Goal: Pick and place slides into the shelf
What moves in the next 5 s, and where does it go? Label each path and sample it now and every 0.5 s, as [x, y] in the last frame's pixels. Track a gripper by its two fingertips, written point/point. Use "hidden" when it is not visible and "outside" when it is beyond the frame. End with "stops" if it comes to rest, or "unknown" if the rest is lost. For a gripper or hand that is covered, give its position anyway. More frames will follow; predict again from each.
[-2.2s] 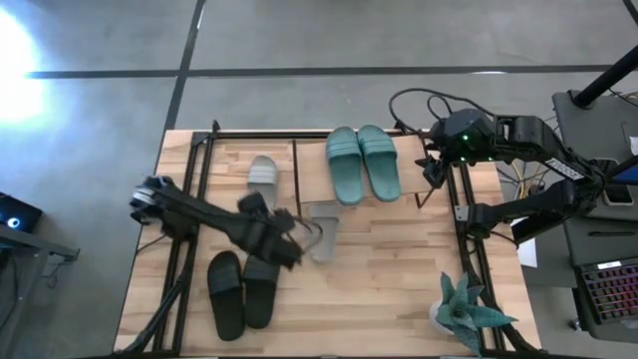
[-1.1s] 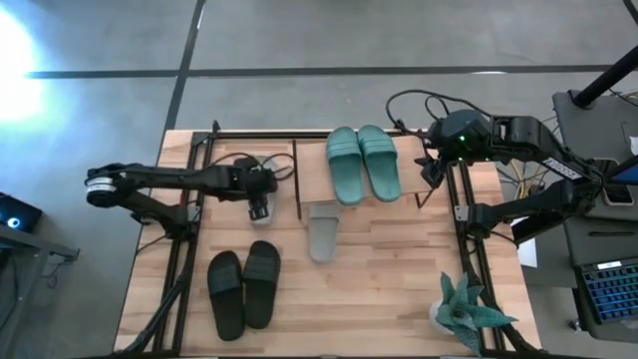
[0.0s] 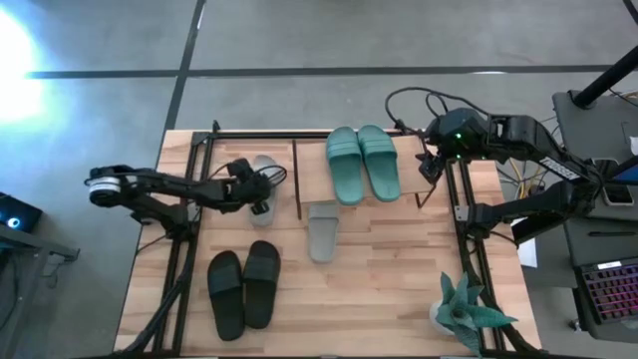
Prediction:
gray slide sandal: [263, 190] [263, 186] [271, 177] [260, 177] [281, 224] [331, 258] [358, 269] [360, 271] [356, 254] [352, 242] [350, 242]
robot's left gripper: [260, 173]/[266, 184] [261, 167]/[264, 172] [266, 160]/[266, 160] [245, 154]/[245, 154] [274, 196]/[274, 196] [328, 232]/[328, 232] [354, 241]/[354, 241] [359, 250]/[359, 250] [352, 234]/[352, 234] [347, 218]/[348, 220] [348, 224]/[354, 237]

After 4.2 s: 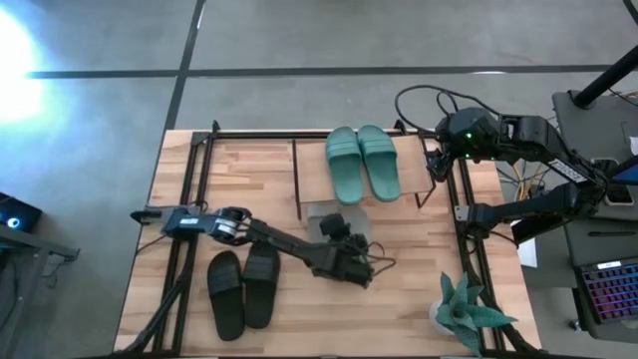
gray slide sandal: [353, 242] [351, 242] [350, 242] [349, 241] [349, 241] [349, 241] [349, 241] [349, 241] [348, 234] [348, 220] [348, 217]
robot's left gripper: [350, 224]/[351, 226] [346, 219]/[350, 226] [349, 228]/[355, 242] [340, 224]/[348, 235] [311, 224]/[311, 224] [284, 225]/[284, 225] [274, 232]/[274, 232] [262, 224]/[262, 224] [255, 219]/[255, 219] [258, 221]/[258, 221] [246, 246]/[246, 246]
robot's right gripper: [426, 153]/[436, 141] [427, 154]/[437, 142] [427, 154]/[436, 142] [437, 195]/[441, 187] [413, 243]/[413, 243] [376, 277]/[376, 277] [353, 295]/[353, 295] [348, 294]/[348, 294] [354, 271]/[354, 271] [345, 253]/[345, 253] [350, 265]/[350, 264]

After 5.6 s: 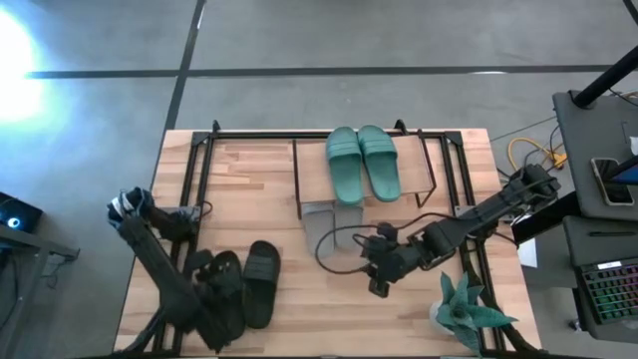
black slide sandal: [227, 294] [227, 293] [226, 291] [225, 289] [225, 289] [225, 289] [224, 289] [224, 289] [226, 286] [229, 278] [232, 269]
robot's left gripper: [222, 278]/[226, 287] [222, 287]/[229, 296] [216, 274]/[223, 282] [213, 269]/[215, 272] [220, 286]/[222, 291] [219, 295]/[223, 304] [213, 285]/[218, 293] [210, 284]/[216, 291] [212, 283]/[217, 290] [209, 270]/[215, 276] [225, 258]/[227, 261]
robot's right gripper: [359, 269]/[361, 258] [364, 263]/[366, 247] [365, 248]/[368, 231] [363, 241]/[367, 225] [363, 239]/[368, 223] [369, 238]/[373, 223] stops

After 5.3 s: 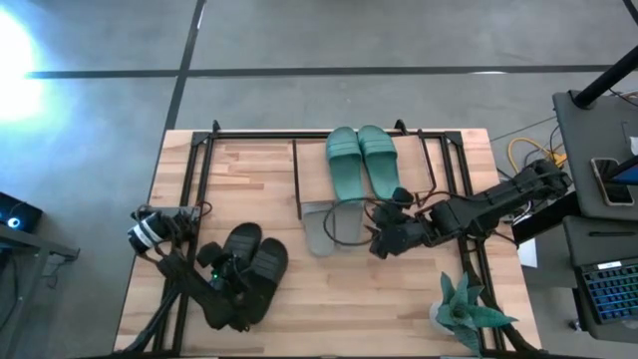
black slide sandal: [234, 264] [251, 259] [267, 253] [312, 259] [363, 267] [382, 267] [380, 249] stops
robot's left gripper: [234, 252]/[234, 253] [231, 239]/[231, 239] [254, 238]/[254, 238] [313, 240]/[313, 240] [362, 248]/[362, 248] [376, 247]/[376, 247] [374, 228]/[374, 229] [381, 229]/[386, 237] [374, 238]/[379, 250] [301, 220]/[307, 227] [269, 213]/[273, 217]
robot's right gripper: [365, 224]/[372, 211] [361, 207]/[370, 194] [393, 189]/[403, 180] [401, 197]/[411, 187] [404, 196]/[413, 185] [412, 193]/[421, 183] [414, 194]/[423, 183] [426, 210]/[434, 199] [435, 230]/[442, 219] [434, 243]/[434, 242] [416, 254]/[416, 254]

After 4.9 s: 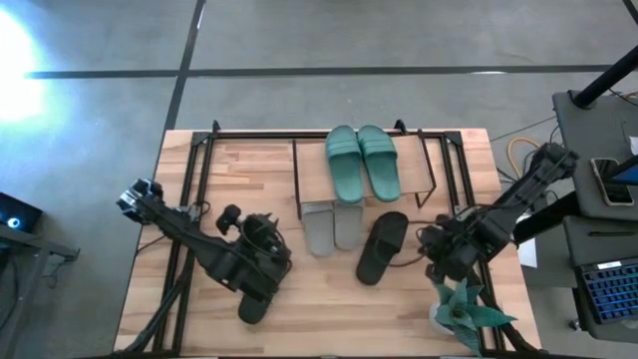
robot's right gripper: [419, 251]/[419, 251] [410, 253]/[410, 253] [410, 247]/[410, 247] [399, 241]/[399, 241] [395, 221]/[395, 221] [408, 240]/[408, 240] [405, 276]/[405, 276] [401, 293]/[401, 293] [396, 292]/[396, 292] [401, 305]/[401, 305] [378, 300]/[378, 300]

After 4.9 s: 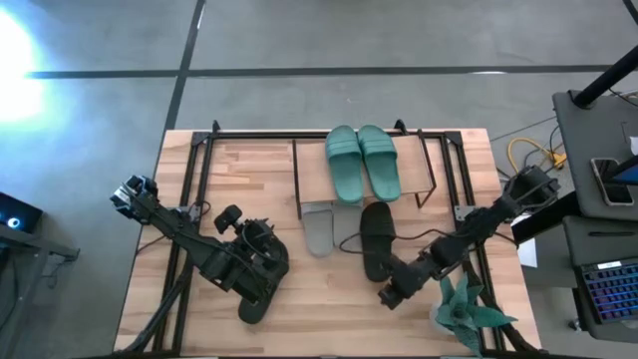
black slide sandal: [263, 280] [263, 280] [263, 280] [263, 280] [263, 280] [263, 280] [263, 280] [263, 280] [264, 279] [274, 277] [338, 248]
robot's left gripper: [268, 220]/[273, 224] [269, 220]/[273, 225] [268, 223]/[272, 228] [268, 223]/[272, 228] [268, 224]/[272, 228] [268, 228]/[271, 233] [250, 266]/[252, 275] [255, 270]/[257, 285] [258, 263]/[262, 275] [272, 257]/[272, 257] [334, 221]/[334, 221]
robot's right gripper: [382, 303]/[382, 303] [380, 296]/[380, 296] [383, 302]/[383, 302] [378, 292]/[378, 292] [384, 269]/[384, 269] [381, 269]/[381, 269] [380, 266]/[384, 260] [389, 250]/[395, 235] [388, 245]/[396, 231] [388, 236]/[397, 223] [408, 210]/[418, 200]

